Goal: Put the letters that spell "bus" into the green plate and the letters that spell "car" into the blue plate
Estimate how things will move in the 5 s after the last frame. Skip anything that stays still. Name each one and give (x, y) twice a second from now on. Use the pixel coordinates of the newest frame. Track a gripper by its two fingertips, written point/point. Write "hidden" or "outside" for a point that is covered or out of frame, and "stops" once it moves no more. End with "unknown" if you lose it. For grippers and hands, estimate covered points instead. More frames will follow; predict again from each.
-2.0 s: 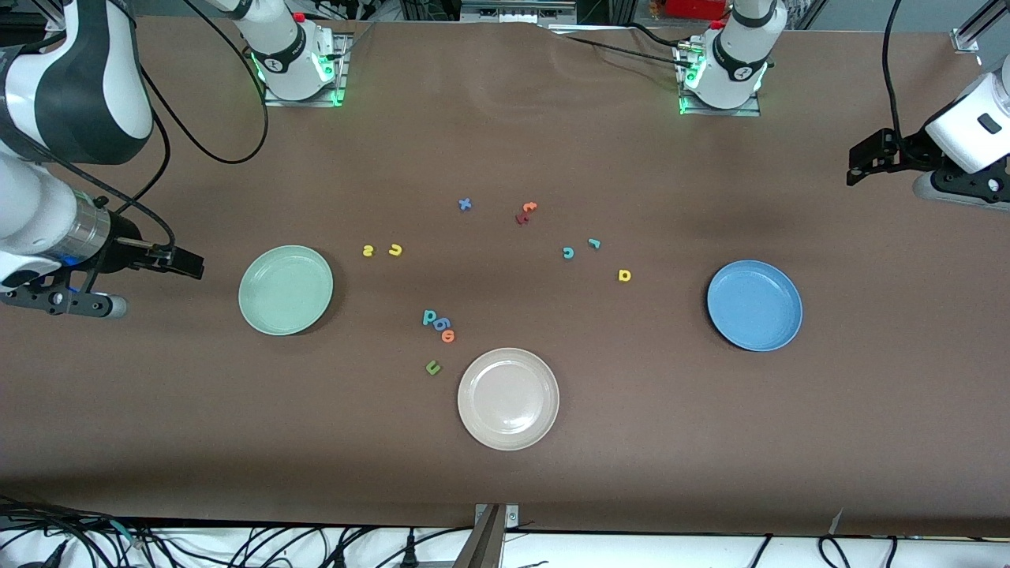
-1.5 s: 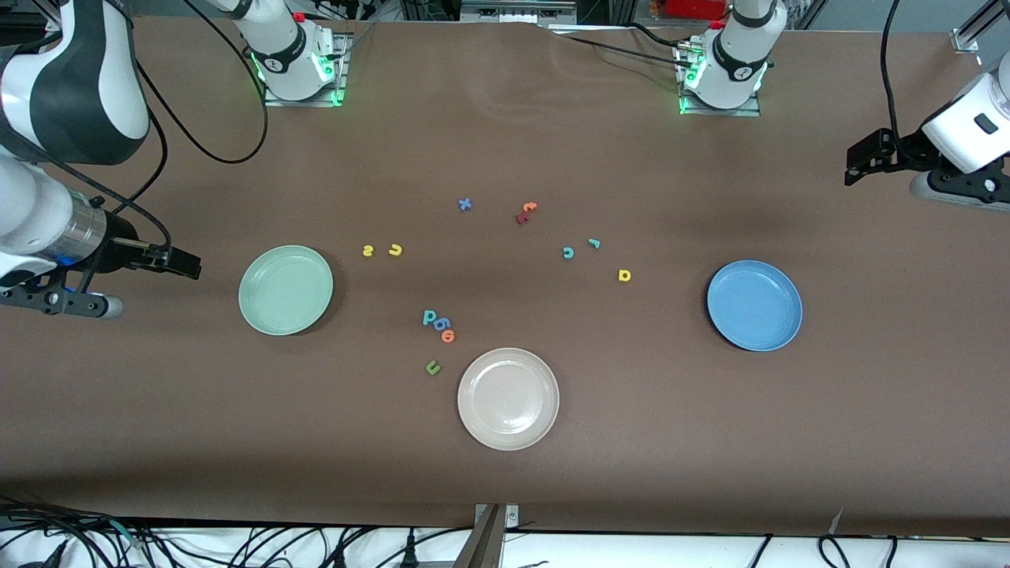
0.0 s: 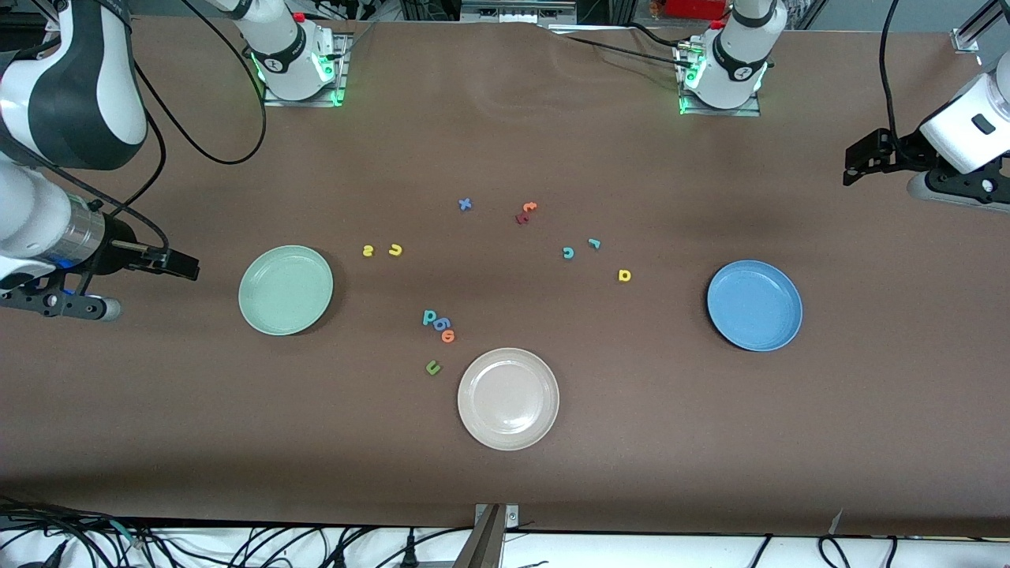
robot's left gripper: (845, 179)/(906, 189) (845, 179)/(906, 189) (844, 179)/(905, 190) (843, 179)/(904, 190) (843, 180)/(904, 190) (843, 180)/(904, 191) (838, 186)/(898, 197) (801, 224)/(852, 234) (688, 261)/(732, 276) (623, 271)/(663, 284) (612, 266)/(650, 276)
robot's right gripper: (140, 265)/(195, 275) (140, 266)/(195, 275) (140, 266)/(195, 275) (141, 266)/(196, 275) (142, 265)/(197, 274) (142, 265)/(197, 274) (148, 265)/(203, 274) (203, 266)/(258, 274) (287, 267)/(336, 281) (340, 272)/(383, 286) (360, 261)/(398, 275)

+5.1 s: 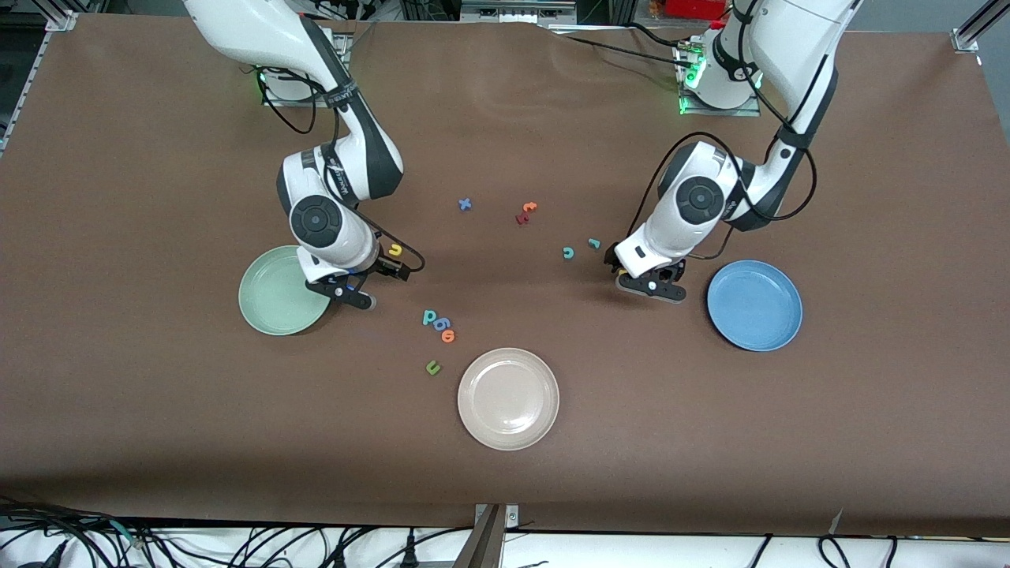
yellow letter u: (395, 249) hidden hidden hidden hidden hidden hidden hidden hidden hidden (275, 286)
robot's left gripper: (611, 267)/(650, 276) (601, 269)/(634, 273) (606, 271)/(626, 274) (610, 272)/(621, 274) (634, 273)/(646, 275) (723, 273)/(735, 277) (741, 279)/(766, 287) (668, 269)/(710, 270) (598, 258)/(634, 247) (573, 240)/(607, 225) (578, 240)/(609, 225)
robot's right gripper: (362, 260)/(399, 274) (381, 251)/(411, 266) (385, 249)/(409, 261) (384, 248)/(406, 259) (389, 247)/(409, 257) (394, 250)/(404, 255) (383, 246)/(393, 251) (297, 257)/(309, 261) (257, 275)/(269, 277) (260, 278)/(276, 281) (258, 266)/(300, 275)

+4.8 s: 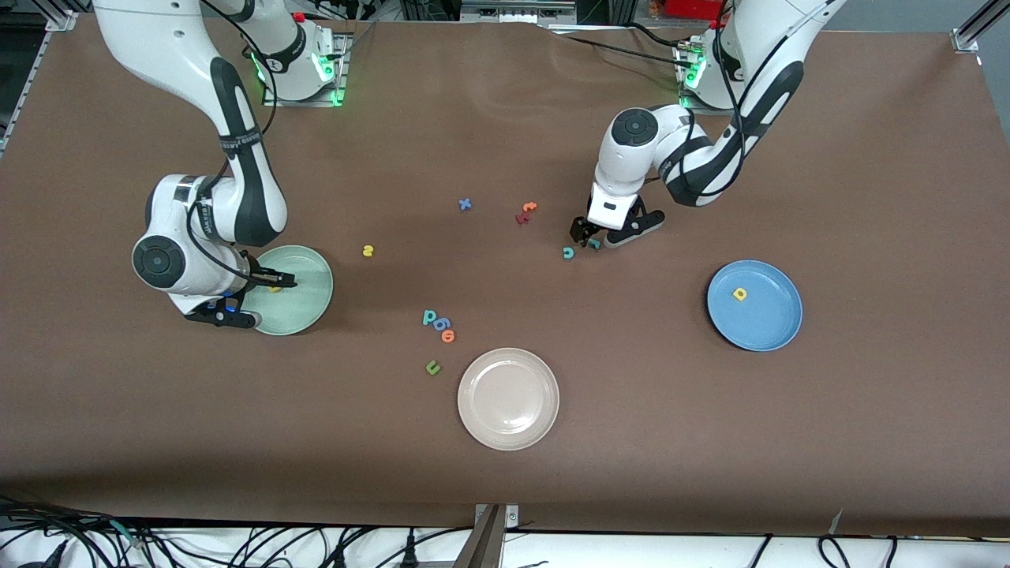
yellow letter s: (368, 251) (368, 251) hidden hidden hidden hidden hidden (303, 252) (300, 261) (299, 267) hidden
robot's left gripper: (579, 241)/(611, 225) (577, 239)/(604, 225) (577, 242)/(596, 233) (580, 242)/(595, 235) (584, 240)/(595, 235) (587, 239)/(592, 236) (588, 239)/(592, 237) (588, 239)/(592, 237) (609, 247)/(613, 245) (671, 253)/(676, 252) (743, 274)/(749, 275)
robot's right gripper: (252, 274)/(287, 280) (313, 252)/(353, 267) (346, 252)/(380, 267) (352, 248)/(379, 260) (356, 251)/(377, 261) (367, 253)/(375, 257) (367, 251)/(374, 255) (325, 251)/(334, 254) (279, 264)/(288, 266) (283, 271)/(296, 274) (273, 271)/(312, 282)

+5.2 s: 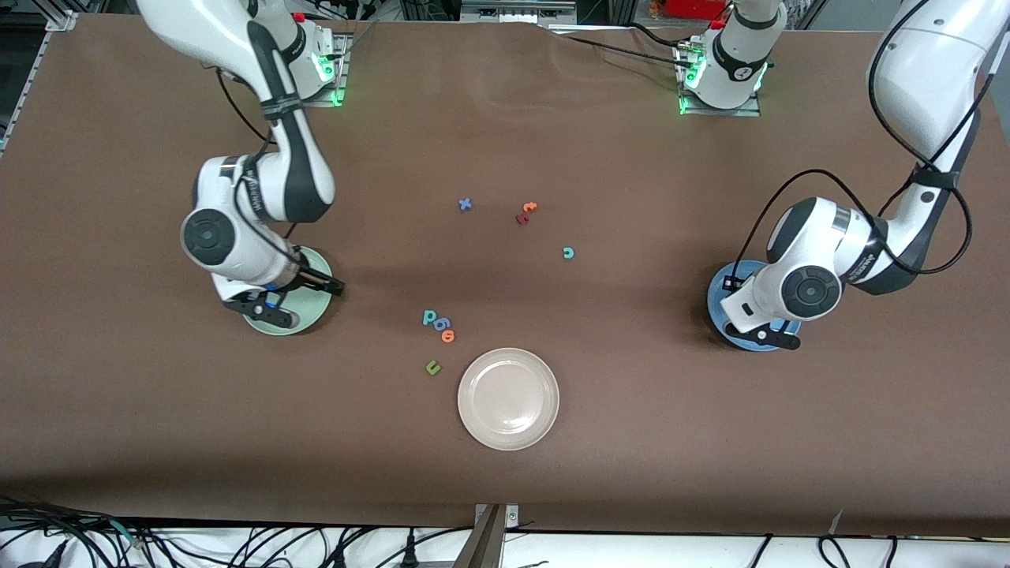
teal letter b: (429, 317) (429, 317) (429, 317) hidden hidden hidden hidden hidden hidden hidden (349, 311)
robot's left gripper: (741, 283)/(748, 285) (703, 283)/(741, 288) (601, 285)/(642, 277) (557, 264)/(596, 258) (545, 253)/(583, 247) (548, 251)/(576, 247) (551, 252)/(573, 249) (552, 251)/(570, 249) stops
robot's right gripper: (296, 275)/(335, 289) (371, 279)/(408, 296) (393, 296)/(431, 298) (408, 311)/(444, 309) (410, 312)/(440, 310) (411, 317)/(440, 314) (412, 317)/(438, 315) (416, 318)/(431, 317) (417, 319)/(430, 317) (403, 318)/(416, 317) (337, 303)/(350, 305)

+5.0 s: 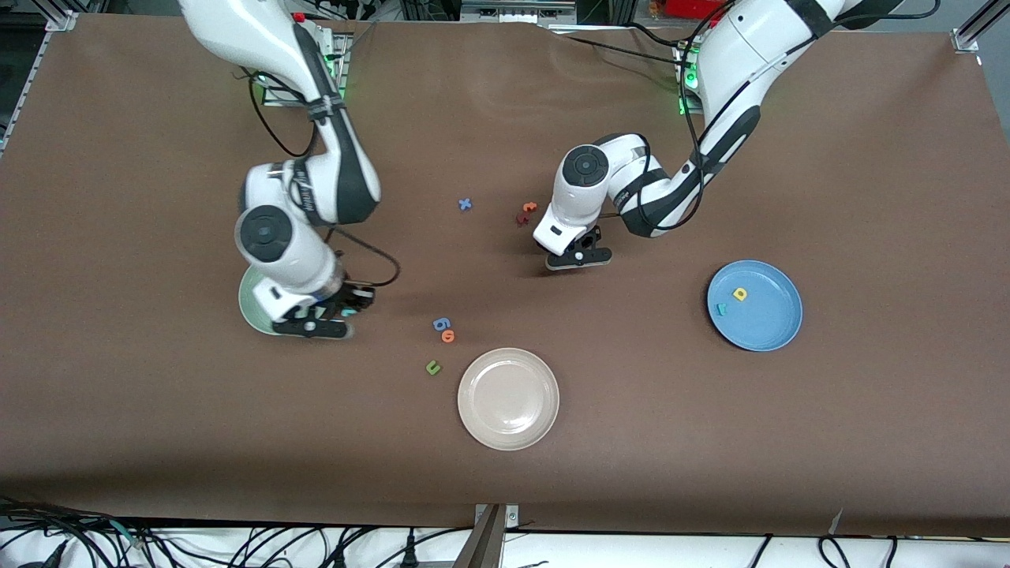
teal letter b: (349, 311) hidden hidden hidden hidden (294, 287) stops
robot's left gripper: (554, 250)/(565, 249) (554, 250)/(565, 249) (562, 257)/(572, 255) (574, 265)/(584, 263) (595, 274)/(606, 273) (669, 294)/(680, 295) (742, 291)/(752, 296) (746, 286)/(775, 303) (825, 244)/(878, 260) (849, 229)/(908, 235) (857, 214)/(916, 215)
robot's right gripper: (340, 304)/(354, 306) (291, 285)/(304, 288) (287, 282)/(299, 285) (288, 283)/(304, 286) (262, 286)/(304, 296) (225, 271)/(273, 282) (195, 257)/(245, 271) (142, 246)/(192, 260) (124, 240)/(176, 250) (117, 239)/(172, 249) (115, 250)/(171, 260)

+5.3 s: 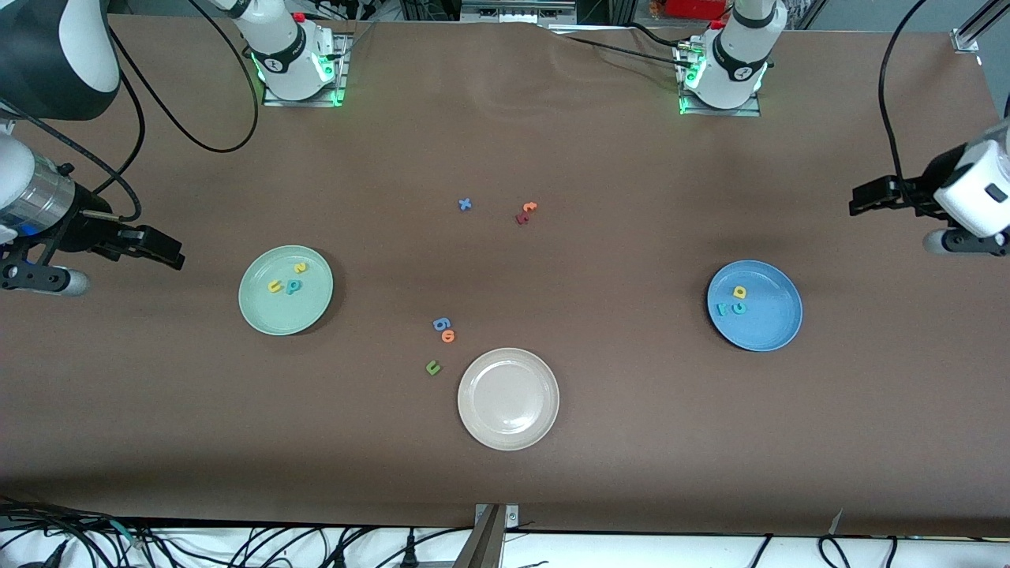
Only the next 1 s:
robot's left gripper: (849, 206)/(907, 206) (853, 186)/(912, 187) (860, 183)/(920, 183)

